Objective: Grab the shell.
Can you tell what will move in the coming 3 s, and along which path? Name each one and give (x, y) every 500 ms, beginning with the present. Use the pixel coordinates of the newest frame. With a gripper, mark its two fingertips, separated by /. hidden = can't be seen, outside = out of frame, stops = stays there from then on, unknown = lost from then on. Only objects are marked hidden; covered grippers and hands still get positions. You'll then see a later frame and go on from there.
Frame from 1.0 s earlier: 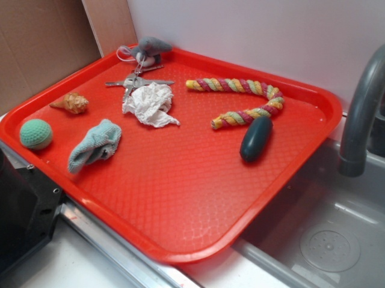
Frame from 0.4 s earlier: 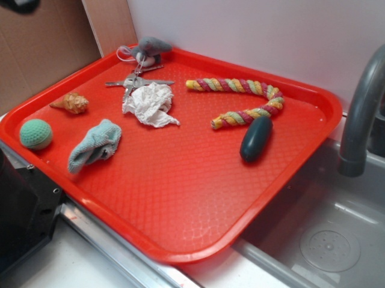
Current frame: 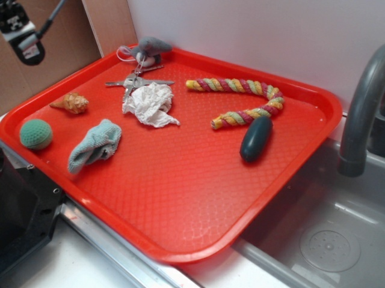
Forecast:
tan spiral seashell: (71, 103) hidden hidden hidden hidden (73, 32) hidden
green dimpled ball: (36, 134) (35, 134) (34, 135) (33, 135) (49, 130) (97, 105) (108, 85)
robot's right gripper: (14, 35)/(32, 56) (34, 60)/(31, 85) (73, 79)/(69, 103) (70, 106)/(66, 128) (55, 99)/(56, 119) (90, 17)/(110, 32) outside

